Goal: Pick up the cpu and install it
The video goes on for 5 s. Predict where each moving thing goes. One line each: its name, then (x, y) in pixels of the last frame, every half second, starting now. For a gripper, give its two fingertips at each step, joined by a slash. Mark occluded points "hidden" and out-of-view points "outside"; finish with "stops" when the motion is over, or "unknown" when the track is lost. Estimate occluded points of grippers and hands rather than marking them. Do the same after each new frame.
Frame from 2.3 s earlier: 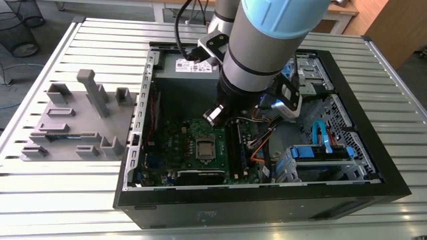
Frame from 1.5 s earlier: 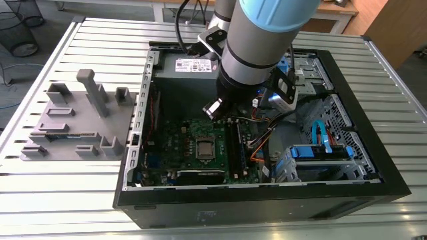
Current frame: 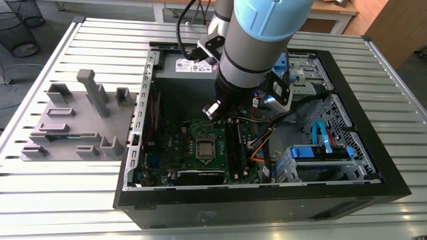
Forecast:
gripper: (225, 116)/(225, 117) (225, 116)/(225, 116) (225, 116)/(225, 116) (225, 116)/(224, 116) (224, 117)/(224, 117) (224, 118)/(224, 118) (224, 120)/(223, 120) (224, 124)/(224, 125) (224, 130)/(224, 130) (225, 136)/(224, 136) (225, 141)/(225, 141)

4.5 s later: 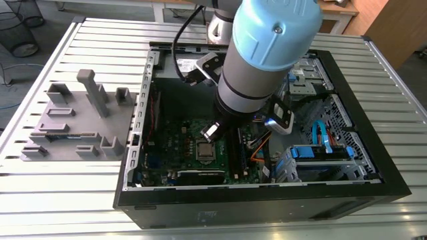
gripper: (225, 136)/(224, 136) (225, 141)/(225, 141) (224, 141)/(224, 141) (222, 140)/(222, 140) (221, 140)/(221, 140) (221, 141)/(220, 141) (220, 143)/(220, 143) (219, 145)/(219, 145) stops

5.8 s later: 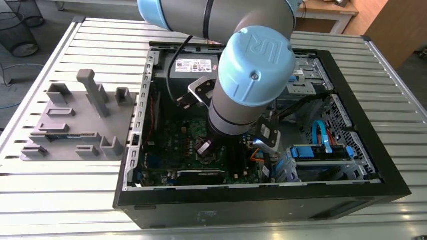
gripper: (219, 149)/(219, 149) (219, 150)/(219, 150) (219, 151)/(219, 152) (220, 154)/(219, 154) (221, 154)/(221, 155) (221, 155)/(221, 155) (221, 156)/(221, 156) stops

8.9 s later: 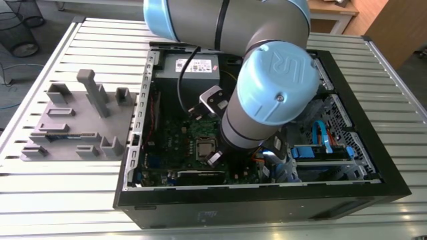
gripper: (228, 156)/(227, 157) (227, 156)/(227, 156) (227, 156)/(227, 156) (228, 155)/(227, 156) (228, 153)/(228, 153) (228, 152)/(228, 153) (226, 151)/(226, 151) (225, 149)/(225, 149) stops

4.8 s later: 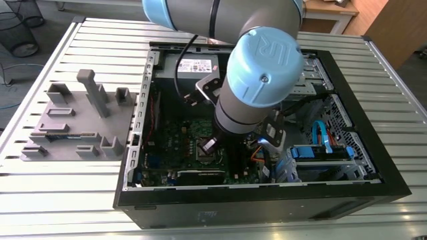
gripper: (224, 145)/(224, 146) (224, 145)/(224, 146) (224, 144)/(224, 144) (225, 145)/(224, 145) (224, 149)/(224, 149) (223, 151)/(222, 151) stops

